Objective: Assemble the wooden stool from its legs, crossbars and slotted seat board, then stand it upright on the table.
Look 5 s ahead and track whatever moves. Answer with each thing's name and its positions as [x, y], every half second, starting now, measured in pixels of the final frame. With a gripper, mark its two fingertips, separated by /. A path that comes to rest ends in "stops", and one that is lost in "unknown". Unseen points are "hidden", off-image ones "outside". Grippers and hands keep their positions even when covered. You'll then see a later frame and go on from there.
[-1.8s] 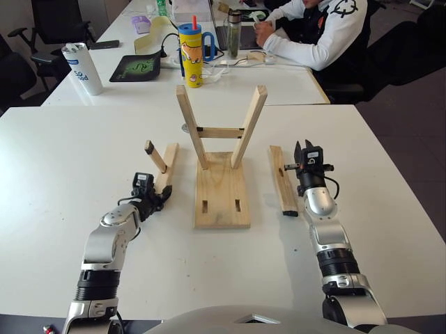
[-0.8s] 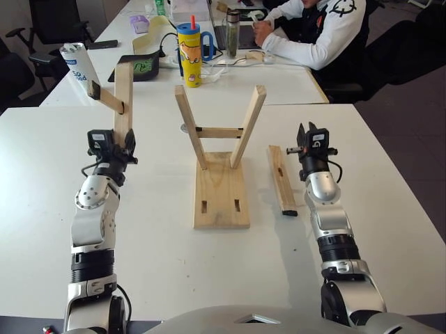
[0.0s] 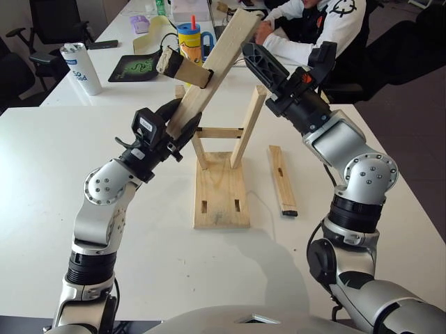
wooden leg with attached crossbar: [206, 74] [215, 86] [223, 94] [229, 101] [231, 99] [243, 95] [256, 86] [264, 76] [261, 95] [259, 123] [265, 129]
slotted seat board with two legs and crossbar: [221, 164] [221, 164] [221, 164] [221, 164] [221, 164] [221, 164] [221, 164] [222, 160] [222, 148] [221, 137] [221, 135]
left gripper: [180, 99]/[201, 113] [190, 107]/[209, 122] [197, 114]/[214, 129] [202, 119]/[219, 135] [202, 122]/[219, 138] [202, 140]/[218, 158] [207, 170]/[220, 191] [214, 199]/[223, 220] [216, 190]/[225, 208] [217, 176]/[229, 192] [219, 169]/[231, 185]
right gripper: [244, 45]/[247, 55] [252, 41]/[254, 64] [251, 47]/[257, 71] [250, 54]/[260, 77] [254, 60]/[264, 75] [267, 60]/[278, 73] [284, 56]/[295, 68] [296, 51]/[307, 63] [283, 68]/[294, 77] [272, 93]/[281, 100] [280, 100]/[290, 108]

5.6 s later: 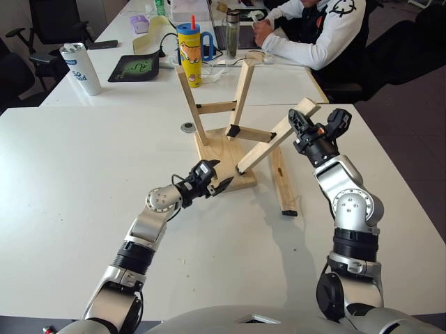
wooden leg with attached crossbar: [272, 136] [275, 135] [269, 136] [263, 138] stops
wooden leg with slot: [282, 180] [282, 180] [282, 180] [282, 180] [282, 180] [283, 179] [288, 174] [292, 170] [302, 109] [239, 83] [229, 119]
left gripper: [220, 161]/[233, 177] [195, 151]/[211, 162] [188, 147]/[206, 157] [186, 145]/[204, 155] [185, 145]/[203, 154] [182, 145]/[200, 154] [180, 145]/[199, 154] [178, 146]/[197, 154] [174, 128]/[189, 135] [183, 77]/[178, 83] [204, 87]/[194, 92]
right gripper: [291, 109]/[300, 117] [292, 107]/[303, 115] [278, 113]/[293, 117] [266, 116]/[288, 115] [317, 57]/[343, 57] [292, 156]/[311, 157] [290, 160]/[307, 160] [288, 165]/[303, 164] [293, 114]/[312, 111] [233, 99]/[255, 87] [229, 136]/[245, 120]

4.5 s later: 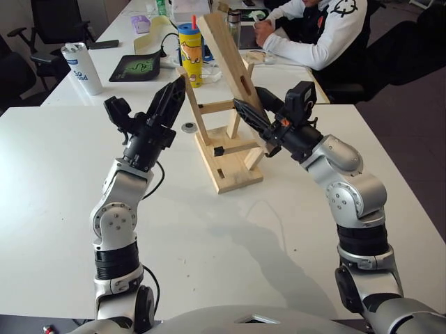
wooden leg with attached crossbar: [263, 137] [263, 137] [263, 137] [263, 137] [263, 137] [263, 137] [263, 137] [263, 137] [263, 137] [268, 135] [281, 132]
wooden leg with slot: [239, 83] [229, 119] [221, 120] [217, 136] [214, 135] [212, 134] [210, 133] [208, 132] [208, 132] [206, 132] [193, 131]
slotted seat board with two legs and crossbar: [222, 132] [222, 132] [222, 132] [222, 132] [222, 132] [222, 132] [222, 132] [222, 132] [222, 132] [228, 129] [247, 122]
left gripper: [183, 77]/[178, 83] [204, 87]/[194, 92] [203, 91]/[188, 100] [195, 88]/[183, 95] [193, 91]/[181, 98] [191, 93]/[179, 102] [189, 94]/[177, 103] [187, 94]/[175, 103] [187, 94]/[174, 103] [185, 93]/[173, 103] [173, 97]/[163, 105]
right gripper: [233, 99]/[255, 87] [229, 136]/[245, 120] [222, 138]/[237, 121] [216, 152]/[232, 135] [216, 151]/[231, 132] [215, 151]/[230, 129] [248, 109]/[267, 98] [279, 74]/[302, 73] [268, 104]/[288, 105] [274, 107]/[291, 110] [291, 104]/[306, 108]

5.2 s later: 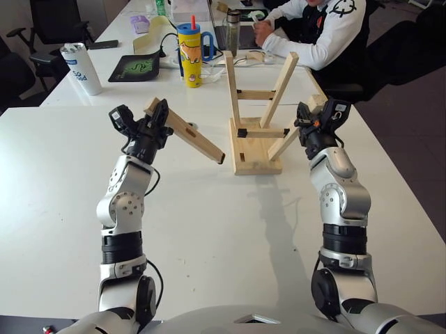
wooden leg with slot: [185, 131] [200, 130] [203, 136] [205, 134] [207, 135] [210, 136] [217, 132] [222, 130] [227, 128] [232, 126] [234, 125]
left gripper: [165, 99]/[156, 106] [179, 102]/[171, 110] [180, 113]/[172, 120] [183, 108]/[176, 115] [185, 110]/[177, 117] [189, 111]/[181, 119] [201, 105]/[193, 112] [213, 99]/[203, 104] [224, 93]/[213, 97] [233, 89]/[221, 92] [237, 88]/[224, 91]

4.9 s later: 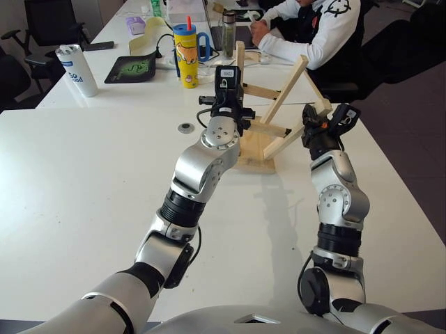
wooden leg with attached crossbar: [289, 130] [285, 129] [282, 129] [280, 129] [279, 130] [276, 130] [273, 129] [270, 127] [267, 123] [256, 128] [253, 131]
wooden leg with slot: [236, 125] [228, 125] [226, 125] [228, 125] [231, 125] [229, 126] [223, 127] [219, 127] [213, 124] [206, 130] [201, 134]
slotted seat board with two legs and crossbar: [261, 115] [256, 116] [254, 116] [254, 115] [254, 115] [252, 116] [248, 117] [244, 119] [238, 119] [226, 123] [223, 125]
left gripper: [238, 88]/[226, 90] [229, 89]/[216, 92] [228, 89]/[215, 92] [232, 90]/[219, 92] [235, 90]/[222, 92] [235, 93]/[222, 94] [229, 97]/[214, 99] [232, 128]/[209, 125] [229, 121]/[205, 119] [225, 124]/[198, 124] [209, 55]/[190, 55]
right gripper: [307, 104]/[321, 112] [300, 103]/[315, 110] [297, 103]/[312, 109] [296, 104]/[311, 110] [295, 105]/[310, 111] [292, 105]/[307, 111] [286, 104]/[302, 108] [280, 100]/[298, 104] [276, 92]/[294, 95] [266, 98]/[284, 101] [261, 102]/[279, 104]

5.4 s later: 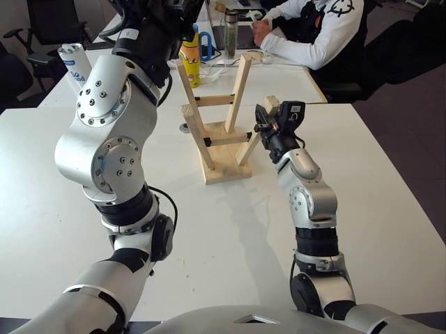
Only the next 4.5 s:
wooden leg with attached crossbar: [251, 133] [251, 133] [254, 132] [254, 132] [255, 131] [255, 131] [248, 135] [238, 135] [233, 131] [233, 131]
wooden leg with slot: [198, 137] [198, 137] [201, 138] [201, 138] [202, 137] [202, 137] [194, 136] [175, 140] [157, 148] [157, 148]
slotted seat board with two legs and crossbar: [220, 126] [220, 126] [222, 125] [222, 125] [223, 124] [223, 124] [222, 125] [207, 128] [185, 133] [185, 133]
left gripper: [197, 0]/[184, 0] [195, 0]/[185, 0] [213, 65]/[207, 66] [197, 70]/[191, 71] [180, 68]/[174, 69] [168, 71]/[163, 73] [148, 76]/[144, 78] [112, 90]/[107, 93] [101, 133]/[96, 135] [130, 170]/[125, 170]
right gripper: [257, 104]/[275, 107] [257, 104]/[275, 107] [261, 103]/[279, 106] [260, 103]/[278, 106] [255, 113]/[277, 114] [285, 61]/[309, 62] [279, 81]/[297, 74] [234, 148]/[245, 134] [228, 158]/[236, 148] [259, 152]/[266, 148]

